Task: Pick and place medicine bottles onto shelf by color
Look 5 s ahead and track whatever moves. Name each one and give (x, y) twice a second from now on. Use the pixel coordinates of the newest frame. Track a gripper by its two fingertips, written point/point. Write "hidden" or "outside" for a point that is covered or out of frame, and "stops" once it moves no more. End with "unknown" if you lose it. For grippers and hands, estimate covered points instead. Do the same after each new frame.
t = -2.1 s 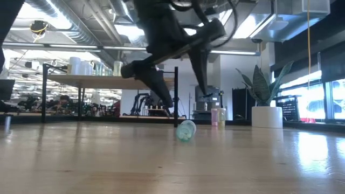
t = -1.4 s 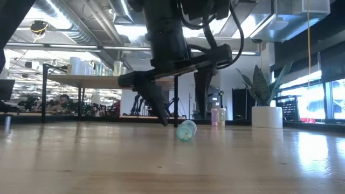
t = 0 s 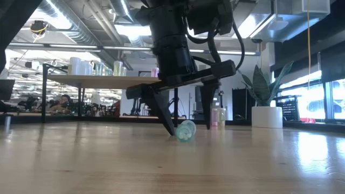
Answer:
teal medicine bottle with white cap: (186, 131) (186, 131) (185, 131) (184, 131) (182, 131) (175, 127) (167, 108) (161, 86) (155, 87) (145, 102) (140, 114)
robot's left gripper: (172, 137)/(207, 132) (164, 138)/(201, 133) (168, 137)/(197, 134) (172, 136)/(196, 134) (175, 136)/(192, 134) (173, 135)/(188, 134) (168, 107)/(181, 107) (160, 78)/(172, 78) (157, 79)/(168, 77) (145, 89)/(156, 88) (140, 105)/(150, 104)

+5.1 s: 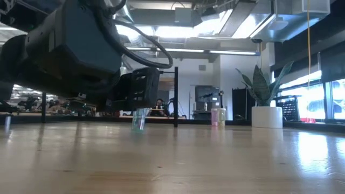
teal medicine bottle with white cap: (140, 115) (136, 117) (137, 114) (134, 111) (140, 117) (145, 126) stops
robot's left gripper: (139, 105)/(149, 105) (139, 105)/(148, 106) (140, 103)/(149, 104) (138, 97)/(148, 97) (137, 100)/(149, 100) (138, 99)/(151, 99) (133, 62)/(145, 54) (137, 83)/(153, 71) (135, 105)/(152, 95) (133, 116)/(154, 107) (134, 130)/(161, 119)

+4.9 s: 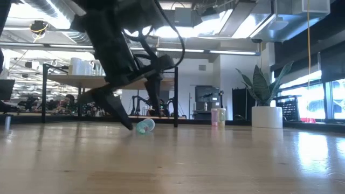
teal medicine bottle with white cap: (146, 126) (146, 126) (146, 126) (146, 126) (140, 126) (138, 126) (138, 126) (138, 126) (138, 124) (137, 119) (136, 113)
robot's left gripper: (132, 129)/(159, 118) (137, 130)/(162, 120) (133, 131)/(158, 123) (126, 133)/(151, 126) (118, 134)/(144, 128) (128, 125)/(153, 120) (127, 127)/(154, 122) (125, 132)/(152, 128) (126, 132)/(145, 130) (131, 132)/(143, 130) (139, 117)/(146, 115)

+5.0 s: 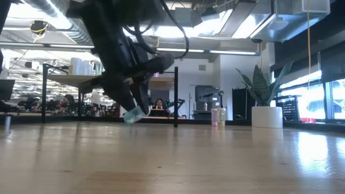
teal medicine bottle with white cap: (136, 113) (140, 91) (134, 85) (129, 106) (127, 111) (128, 115) (131, 116) stops
robot's left gripper: (139, 117)/(146, 115) (144, 89)/(150, 88) (136, 82)/(142, 80) (130, 103)/(135, 101) (128, 110)/(134, 109) (128, 112)/(134, 111) (130, 117)/(140, 116) (124, 115)/(140, 113) (115, 86)/(128, 84) (115, 65)/(125, 53) (126, 61)/(124, 50)

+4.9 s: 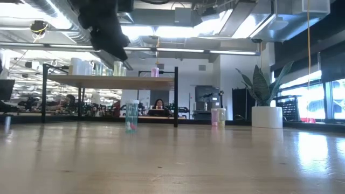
teal medicine bottle with white cap: (132, 116) (132, 116) (132, 116) (132, 116) (132, 116) (132, 116) (132, 116) (132, 116) (132, 116) (129, 101) (122, 50)
robot's left gripper: (126, 60)/(127, 48) (135, 74)/(131, 68) (137, 84)/(135, 80) (136, 96)/(133, 94) (136, 100)/(133, 100) (137, 104)/(135, 104) (136, 108)/(134, 109) (136, 108)/(134, 109) (135, 109)/(134, 109) (134, 101)/(133, 101) (128, 46)/(130, 43)

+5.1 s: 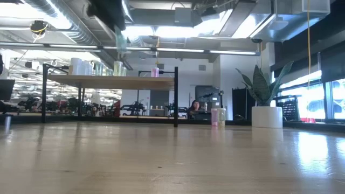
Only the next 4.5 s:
teal medicine bottle with white cap: (121, 38) (94, 40) (87, 59) (89, 62) (91, 64) stops
robot's left gripper: (123, 37)/(126, 34) (93, 37)/(99, 37) (85, 55)/(90, 56) (91, 59)/(97, 60) (91, 60)/(96, 61) (91, 61)/(97, 62) (91, 61)/(97, 62) (91, 61)/(97, 62) stops

